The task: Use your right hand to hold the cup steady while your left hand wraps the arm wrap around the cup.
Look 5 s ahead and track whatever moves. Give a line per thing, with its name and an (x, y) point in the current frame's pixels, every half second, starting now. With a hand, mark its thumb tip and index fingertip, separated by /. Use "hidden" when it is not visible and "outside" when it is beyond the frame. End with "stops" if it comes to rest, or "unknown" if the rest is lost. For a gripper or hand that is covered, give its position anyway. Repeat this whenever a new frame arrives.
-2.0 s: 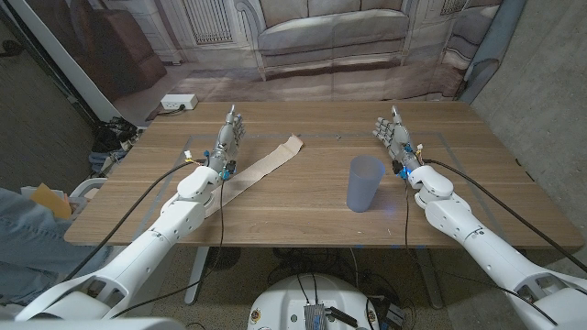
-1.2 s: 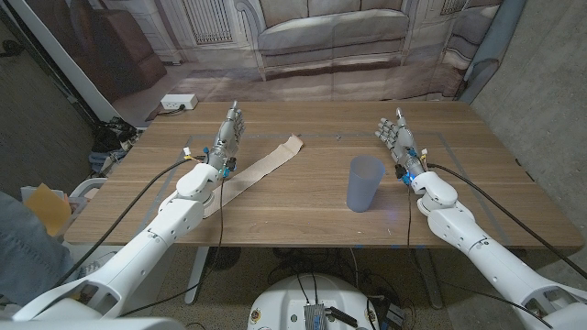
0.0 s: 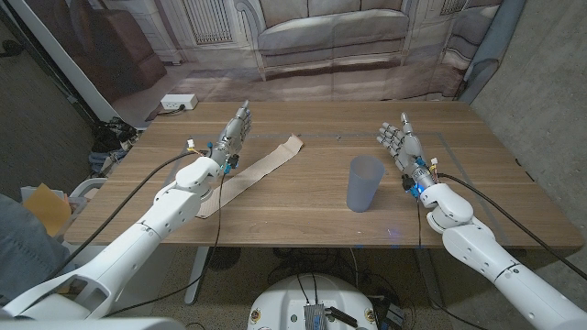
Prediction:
left robot hand: (247, 101)/(249, 110) (246, 105)/(247, 115) (246, 106)/(247, 115) (250, 104)/(251, 112) (255, 101)/(255, 110) (259, 99)/(260, 107) (262, 97)/(263, 106) (262, 96)/(263, 105) (260, 97)/(262, 106) stops
right robot hand: (404, 114)/(385, 124) (407, 120)/(388, 128) (418, 130)/(398, 137) (418, 145)/(401, 148) (418, 159)/(403, 158) (414, 172)/(403, 168) (400, 185)/(398, 175) (379, 199)/(391, 177) (368, 206)/(384, 177) (363, 206)/(380, 178) (357, 206)/(375, 181)

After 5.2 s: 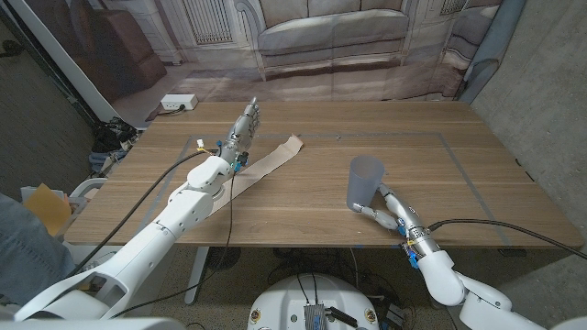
translucent blue plastic cup: (364, 182) (363, 182) (361, 182) (357, 183) (360, 182) (363, 178) (367, 174) (370, 171) (373, 166) (376, 162) (380, 159)
left robot hand: (254, 97)/(257, 106) (252, 99)/(255, 108) (250, 100)/(253, 109) (250, 100)/(253, 108) (250, 98)/(253, 107) (258, 99)/(256, 104) (265, 99)/(259, 100) (272, 101)/(264, 98) (279, 105)/(272, 97) (286, 108)/(280, 97) (291, 111)/(287, 96)
right robot hand: (354, 205)/(372, 182) (350, 204)/(370, 183) (347, 204)/(368, 184) (346, 205)/(364, 185) (348, 202)/(368, 183) (349, 197)/(371, 181) (351, 193)/(373, 178) (353, 189)/(376, 176) (355, 185)/(379, 173) (357, 181)/(382, 171) (360, 178)/(385, 169)

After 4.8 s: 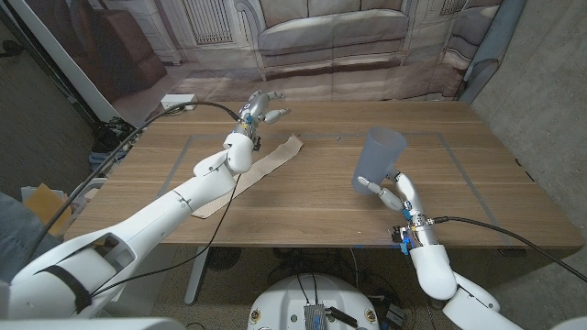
left robot hand: (290, 110)/(284, 96) (292, 113)/(290, 97) (293, 118)/(294, 103) (294, 126)/(297, 112) (296, 133)/(301, 120) (296, 136)/(305, 126) (294, 137)/(304, 130) (295, 140)/(303, 137) stops

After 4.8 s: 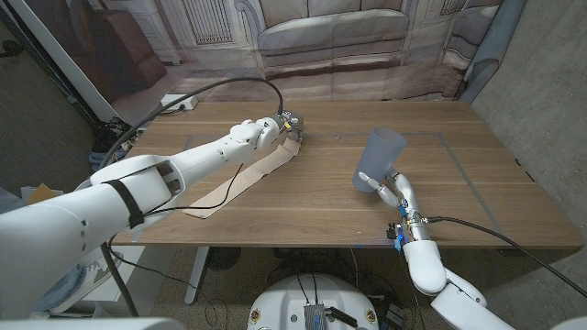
translucent blue plastic cup: (378, 159) (378, 158) (379, 157) (386, 150) (386, 140) (385, 129) (382, 122) (374, 121) (366, 120) (360, 125) (354, 131)
beige elastic arm wrap: (247, 179) (253, 176) (259, 174) (268, 171) (273, 170) (279, 170) (286, 170) (296, 171) (306, 172) (317, 168) (329, 160)
left robot hand: (294, 140)/(300, 141) (297, 133)/(302, 134) (299, 127)/(305, 127) (304, 121)/(310, 122) (307, 120)/(313, 121) (310, 120)/(316, 121) (315, 119)/(322, 120) (323, 120)/(330, 120) (331, 121)/(338, 120) (343, 115)/(350, 114) (354, 105)/(362, 102)
right robot hand: (359, 173)/(383, 168) (359, 172)/(384, 167) (360, 172)/(384, 166) (366, 167)/(390, 159) (368, 158)/(391, 146) (370, 149)/(393, 133) (369, 144)/(390, 125) (365, 143)/(382, 123) (360, 142)/(375, 121) (355, 145)/(368, 124) (352, 150)/(364, 129)

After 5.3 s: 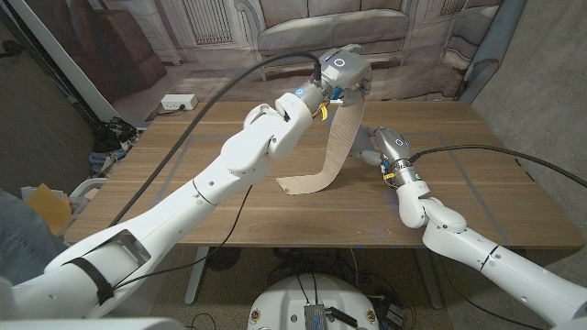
translucent blue plastic cup: (352, 133) (348, 133) (346, 131) (347, 127) (351, 122) (361, 117) (367, 112) (369, 108) (371, 104) (373, 101) (375, 100)
beige elastic arm wrap: (335, 154) (339, 153) (343, 151) (346, 147) (351, 141) (360, 134) (367, 129) (374, 126) (376, 122) (378, 118) (380, 115)
left robot hand: (359, 99)/(366, 95) (370, 101)/(378, 97) (376, 101)/(383, 96) (367, 96)/(374, 91) (352, 90)/(358, 86) (343, 90)/(349, 86) (339, 91)/(346, 87) (340, 96)/(346, 92) (342, 102)/(349, 97) (345, 107)/(352, 101) (349, 113)/(356, 106)
right robot hand: (351, 152)/(362, 130) (349, 154)/(359, 131) (349, 154)/(358, 130) (354, 153)/(361, 126) (362, 150)/(368, 121) (369, 146)/(375, 116) (373, 142)/(380, 113) (375, 139)/(382, 108) (378, 137)/(385, 104) (380, 134)/(388, 101) (381, 132)/(390, 99)

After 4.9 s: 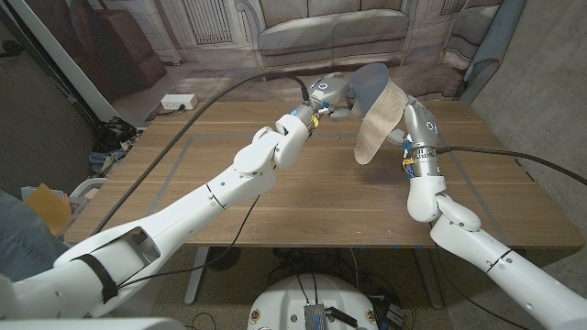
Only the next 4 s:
left robot hand: (349, 113)/(355, 105) (352, 117)/(358, 110) (355, 121)/(360, 113) (355, 122)/(360, 115) (353, 123)/(357, 116) (350, 124)/(354, 116) (347, 126)/(351, 117) stops

